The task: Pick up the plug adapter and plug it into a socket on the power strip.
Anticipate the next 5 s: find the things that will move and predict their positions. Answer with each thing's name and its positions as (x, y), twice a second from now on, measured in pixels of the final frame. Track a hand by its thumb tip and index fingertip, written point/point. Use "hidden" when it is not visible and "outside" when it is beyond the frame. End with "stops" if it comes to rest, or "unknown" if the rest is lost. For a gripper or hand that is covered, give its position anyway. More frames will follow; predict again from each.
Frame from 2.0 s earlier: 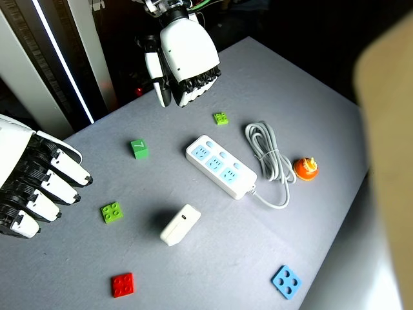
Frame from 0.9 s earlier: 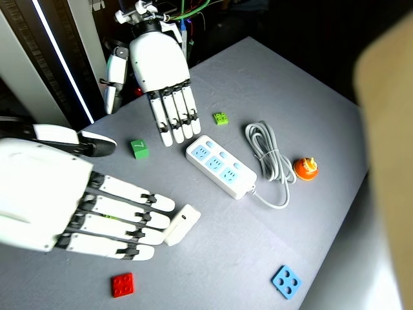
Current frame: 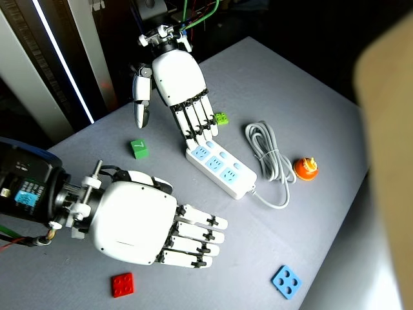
white plug adapter: (181, 225) (181, 225) (181, 225) (181, 225) (180, 225) (176, 222) (178, 227) (172, 232) hidden hidden hidden
left robot hand: (172, 191)/(226, 225) (174, 193)/(226, 227) (172, 204)/(223, 241) (172, 208)/(222, 242) (169, 214)/(213, 240) (164, 219)/(194, 236) (165, 224)/(196, 239) (157, 228)/(189, 242) (192, 203)/(219, 212) (215, 180)/(238, 185) (228, 159)/(249, 164)

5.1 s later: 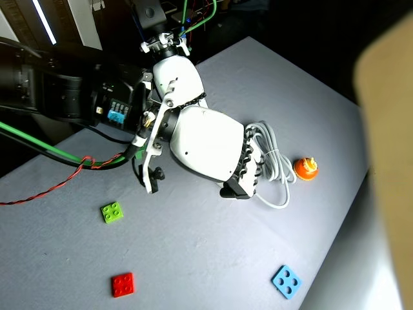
left robot hand: (230, 155)/(250, 160) (229, 158)/(249, 163) (228, 161)/(248, 167) (227, 166)/(247, 171) (227, 167)/(248, 172) (229, 167)/(251, 173) (229, 165)/(251, 172) (229, 165)/(251, 172) (229, 165)/(251, 172) (227, 167)/(248, 173) (225, 168)/(247, 174)

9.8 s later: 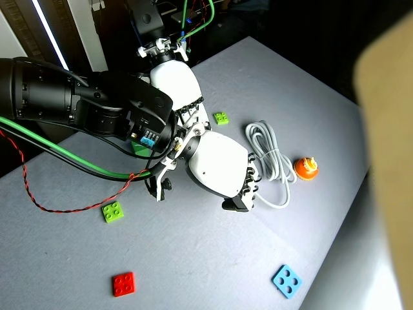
left robot hand: (226, 169)/(247, 176) (232, 154)/(252, 160) (231, 156)/(251, 162) (230, 164)/(251, 170) (229, 164)/(249, 170) (227, 164)/(247, 170) (228, 162)/(249, 168) (229, 162)/(249, 169) (229, 163)/(250, 169) (230, 160)/(250, 166) (231, 160)/(252, 166)

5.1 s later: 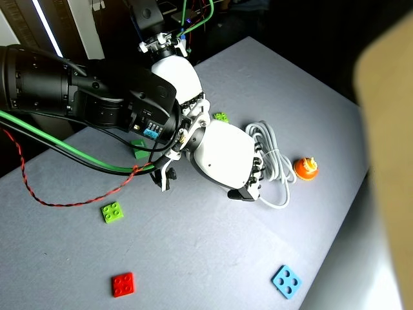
left robot hand: (232, 161)/(252, 167) (233, 158)/(254, 165) (237, 156)/(259, 162) (236, 158)/(257, 164) (234, 161)/(255, 167) (231, 164)/(252, 170) (228, 167)/(248, 173) (229, 163)/(250, 169) (225, 166)/(246, 172) (225, 166)/(246, 172) (226, 161)/(250, 170)

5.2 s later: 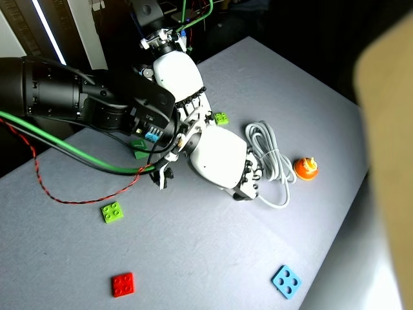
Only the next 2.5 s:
left robot hand: (226, 158)/(252, 169) (225, 144)/(267, 176) (185, 152)/(234, 210) (144, 168)/(181, 220) (124, 180)/(140, 210) (125, 192)/(120, 214)
right robot hand: (145, 127)/(194, 147) (148, 126)/(196, 146) (156, 128)/(209, 146) (177, 126)/(220, 138) (200, 120)/(222, 123) (210, 116)/(221, 111)

